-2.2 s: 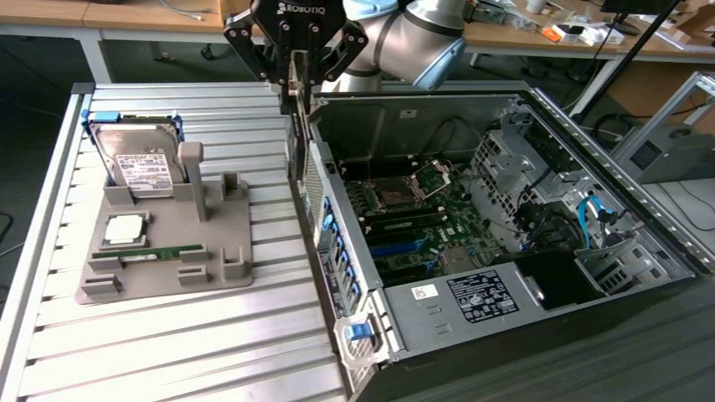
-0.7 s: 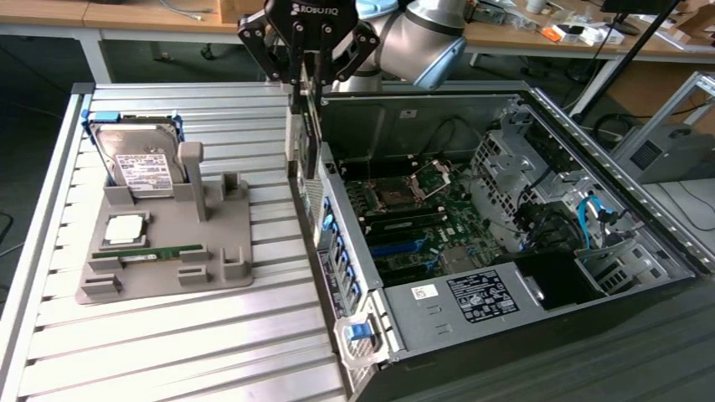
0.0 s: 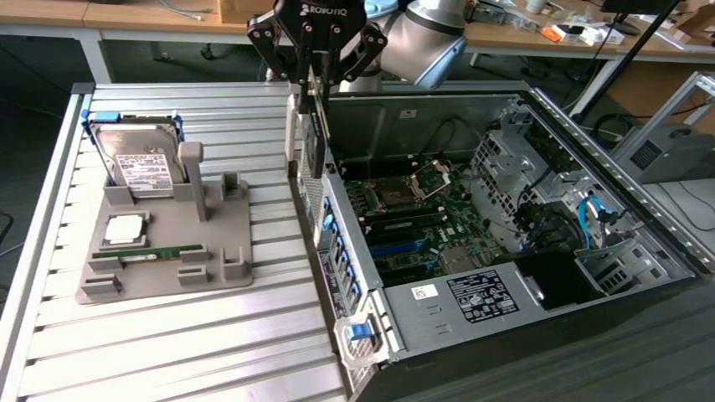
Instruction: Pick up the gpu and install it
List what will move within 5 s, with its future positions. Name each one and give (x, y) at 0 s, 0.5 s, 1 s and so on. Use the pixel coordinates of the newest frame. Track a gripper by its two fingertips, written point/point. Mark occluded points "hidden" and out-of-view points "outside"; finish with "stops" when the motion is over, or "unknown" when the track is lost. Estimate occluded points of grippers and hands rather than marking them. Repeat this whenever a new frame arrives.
graphics card with black fan: (315, 127) (320, 127) (325, 128) (329, 128) (334, 129) (339, 129) (343, 130) (347, 130) (351, 131) (354, 132) (359, 132)
gripper: (319, 108)/(304, 107) (323, 108)/(308, 107) (328, 107)/(313, 107) (332, 107)/(318, 107) (336, 107)/(322, 107) (340, 107)/(326, 107) (345, 107)/(330, 107) (349, 107)/(335, 107) (353, 108)/(339, 108) (356, 109)/(342, 109) (358, 111)/(344, 111)

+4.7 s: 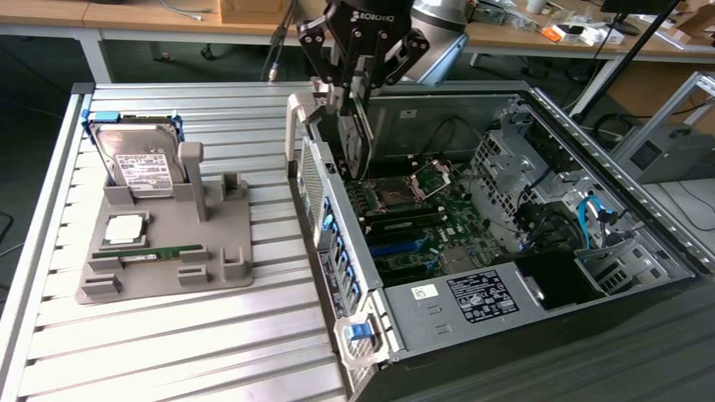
graphics card with black fan: (355, 132) (361, 132) (367, 133) (373, 133) (379, 134) (387, 135) (393, 136) (399, 136) (403, 136) (406, 137) (408, 138)
gripper: (357, 110)/(343, 110) (360, 112)/(345, 112) (366, 113)/(352, 113) (373, 114)/(360, 114) (383, 115)/(369, 114) (389, 115)/(376, 115) (395, 116)/(382, 116) (400, 116)/(387, 116) (404, 117)/(392, 117) stops

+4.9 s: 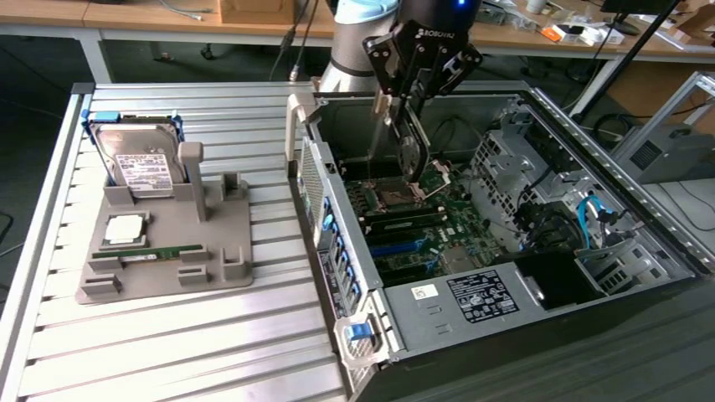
graphics card with black fan: (408, 137) (411, 139) (414, 140) (417, 141) (420, 142) (423, 144) (425, 145) (428, 146) (431, 147) stops
gripper: (409, 119)/(396, 119) (412, 120)/(399, 120) (415, 121)/(403, 121) (419, 122)/(407, 122) (423, 124)/(410, 124) (425, 125)/(413, 125) (428, 126)/(416, 126) (431, 128)/(419, 128) (434, 129)/(422, 129) stops

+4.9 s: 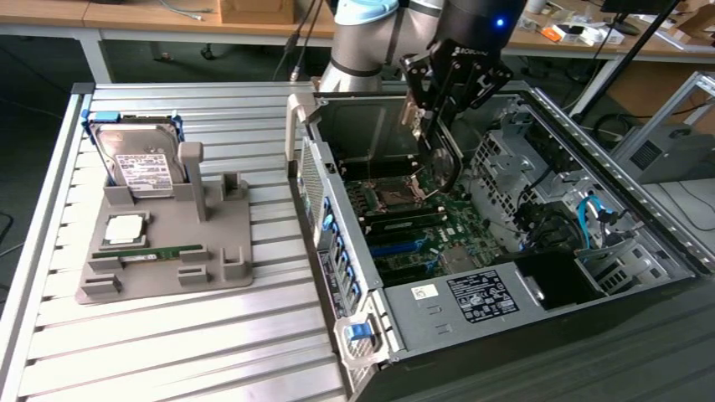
graphics card with black fan: (436, 148) (439, 149) (442, 150) (445, 151) (449, 152) (454, 152) (458, 153) (462, 153) (466, 154) (470, 155) (472, 156)
gripper: (439, 131)/(427, 131) (442, 131)/(430, 131) (446, 132)/(434, 132) (449, 133)/(437, 133) (453, 133)/(442, 133) (457, 134)/(445, 134) (460, 134)/(449, 135) (466, 136)/(454, 136) (469, 136)/(457, 137) (471, 137)/(460, 138) (474, 138)/(463, 139)

